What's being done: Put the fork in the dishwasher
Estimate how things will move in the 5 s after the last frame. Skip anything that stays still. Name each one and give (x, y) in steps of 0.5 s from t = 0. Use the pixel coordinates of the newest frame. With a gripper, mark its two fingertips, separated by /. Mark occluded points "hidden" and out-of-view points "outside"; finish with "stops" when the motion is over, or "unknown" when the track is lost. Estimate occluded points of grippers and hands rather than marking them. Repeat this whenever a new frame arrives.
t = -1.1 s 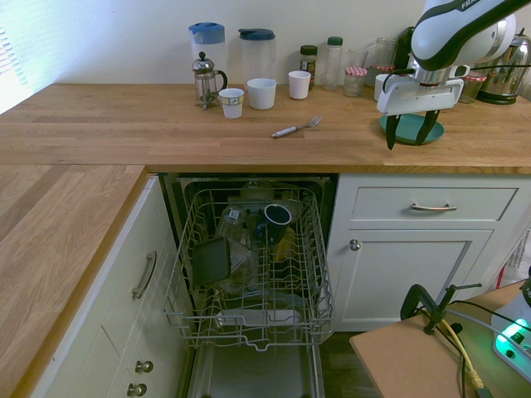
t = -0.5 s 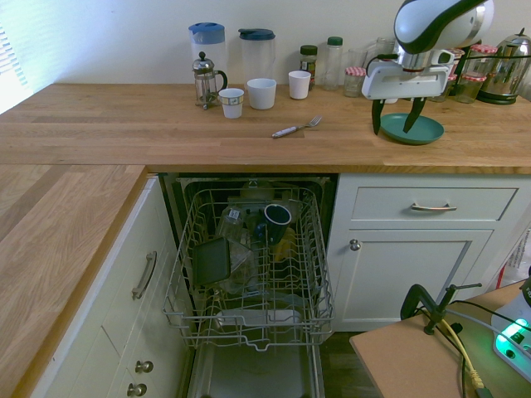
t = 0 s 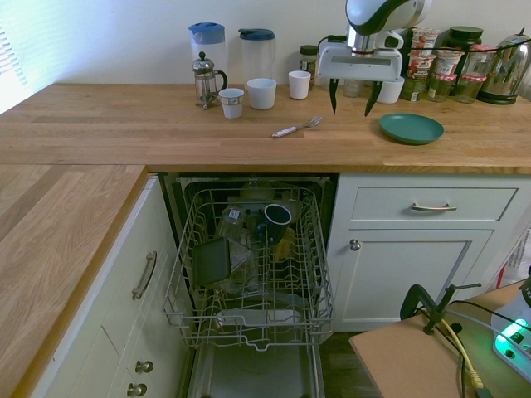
white-handled fork: (297, 128) (297, 128) (297, 128) (297, 128) (297, 128) (297, 128) (297, 128) (297, 128) (299, 126) (302, 109) (302, 98)
robot gripper: (334, 114)/(365, 117) (330, 104)/(360, 108) (303, 100)/(329, 108) (291, 112)/(314, 120) (292, 120)/(313, 129) (290, 126)/(310, 134) (289, 128)/(307, 135) (292, 128)/(301, 133) (297, 126)/(301, 129) (300, 109)/(305, 111) (300, 99)/(305, 101)

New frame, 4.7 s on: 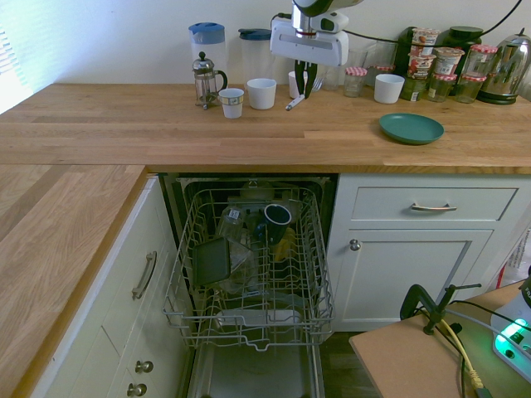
white-handled fork: (304, 96) (301, 99) (296, 104) (282, 151) (272, 196) (279, 222) (286, 248) (288, 271) (284, 282) (284, 284) (282, 286)
robot gripper: (301, 96)/(306, 99) (299, 101)/(304, 103) (295, 108)/(300, 109) (279, 153)/(285, 153) (269, 197)/(275, 197) (275, 222)/(282, 221) (282, 247)/(288, 246) (284, 268)/(290, 267) (280, 279)/(287, 278) (279, 281)/(289, 280) (278, 273)/(297, 272)

